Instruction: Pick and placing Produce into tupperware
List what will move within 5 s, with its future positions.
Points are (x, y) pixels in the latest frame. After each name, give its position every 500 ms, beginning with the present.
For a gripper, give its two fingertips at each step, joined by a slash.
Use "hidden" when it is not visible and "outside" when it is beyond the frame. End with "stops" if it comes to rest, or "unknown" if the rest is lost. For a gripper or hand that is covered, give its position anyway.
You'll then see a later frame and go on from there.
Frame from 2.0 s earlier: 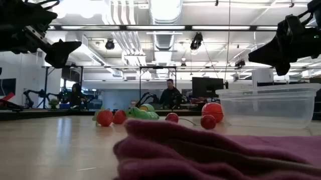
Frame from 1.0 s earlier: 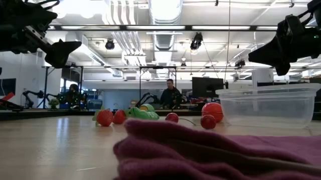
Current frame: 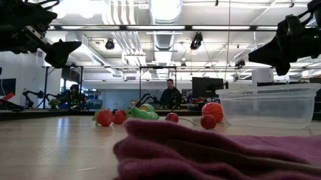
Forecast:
dark red cherry: (208, 122) (208, 122) (208, 122) (208, 122) (208, 122) (208, 122) (208, 122) (208, 122) (208, 122) (208, 122) (206, 99)
robot's right gripper: (248, 58)/(248, 61) (248, 55)/(248, 59) (247, 15)/(245, 21) outside (222, 14)/(224, 20) (239, 25)/(229, 30) (214, 61)/(207, 67) (221, 106)/(210, 104) (215, 124)/(205, 119) (210, 130)/(203, 125) (205, 123)/(202, 121)

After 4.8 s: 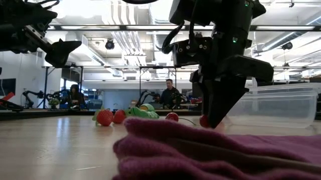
dark red cherry: (207, 121) (205, 66) (266, 98) (293, 118) stops
robot's right gripper: (210, 129)/(205, 125) (186, 76)/(185, 77) (257, 65)/(256, 65) (221, 52)/(217, 59) (187, 46)/(185, 58) (168, 37)/(162, 53) (118, 48)/(110, 67) outside outside/(3, 90) outside/(2, 108) outside

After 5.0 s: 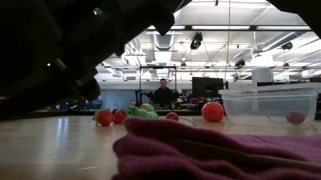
small pink fruit: hidden hidden hidden hidden hidden hidden (87, 22) (180, 44) (247, 68) (256, 97) (254, 114)
robot's right gripper: outside outside outside outside outside outside (95, 24)/(100, 29) (206, 36)/(208, 36) (258, 64)/(260, 63) (258, 83)/(271, 83) (236, 71)/(251, 70)

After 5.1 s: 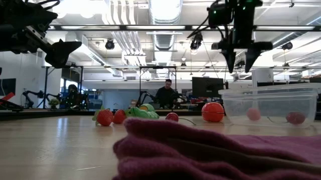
brown kiwi: hidden hidden hidden hidden hidden hidden hidden hidden (236, 105) (243, 81) (260, 65)
robot's right gripper: (231, 74)/(245, 73) (234, 96)/(244, 96) (233, 102)/(235, 101) (240, 111)/(239, 108) (231, 108)/(229, 106) (232, 112)/(232, 109) (238, 116)/(239, 113) (240, 110)/(242, 107) (242, 105)/(245, 103) (238, 83)/(244, 84) (251, 61)/(260, 65)

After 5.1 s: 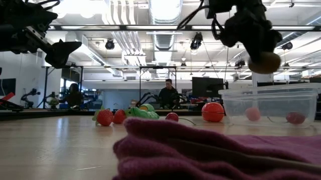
brown kiwi: (264, 63) (279, 91) (289, 109) (290, 109) stops
red toy tomato: (213, 112) (213, 112) (213, 112) (213, 112) (213, 112) (212, 110) (216, 67) (253, 68) (257, 109) (253, 111) (252, 111)
robot's right gripper: (258, 65)/(267, 68) (247, 68)/(258, 70) (209, 93)/(218, 94) (208, 110)/(216, 109) (212, 119)/(218, 115) (213, 117)/(218, 114) (205, 71)/(214, 73) (254, 72)/(260, 72) (244, 83)/(250, 79) (175, 68)/(187, 76) (185, 80)/(189, 86)

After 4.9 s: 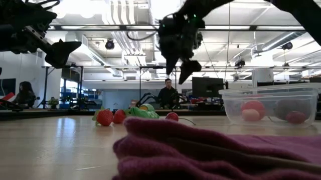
dark red cherry: (296, 118) (296, 118) (296, 118) (296, 118) (296, 118) (296, 118) (296, 118) (296, 118) (297, 118) (296, 118) (269, 118)
small pink fruit: (250, 115) (250, 115) (250, 115) (250, 115) (250, 115) (250, 115) (250, 115) (250, 115) (248, 115) (242, 115) (225, 116)
brown kiwi: (292, 110) (292, 110) (292, 110) (292, 110) (292, 110) (292, 110) (292, 110) (292, 110) (292, 110) (289, 110) (267, 110)
red toy tomato: (252, 111) (252, 111) (252, 111) (252, 111) (252, 111) (252, 111) (252, 111) (252, 111) (252, 111) (252, 111) (241, 111)
dark red cherry: (172, 118) (172, 118) (172, 118) (172, 118) (172, 118) (172, 118) (172, 118) (189, 86) (223, 68) (260, 116) (235, 118)
clear plastic tupperware: (271, 106) (271, 106) (271, 106) (271, 106) (271, 106) (271, 106) (271, 106) (271, 106) (271, 106) (267, 106) (256, 105)
robot's right gripper: (168, 75)/(179, 84) (184, 84)/(178, 88) (171, 82)/(170, 89) (173, 116)/(169, 112) (176, 121)/(173, 116) (171, 124)/(170, 121) (172, 127)/(171, 124) (167, 113)/(167, 112) (236, 53)/(238, 55) (251, 88)/(257, 88) (181, 48)/(187, 63)

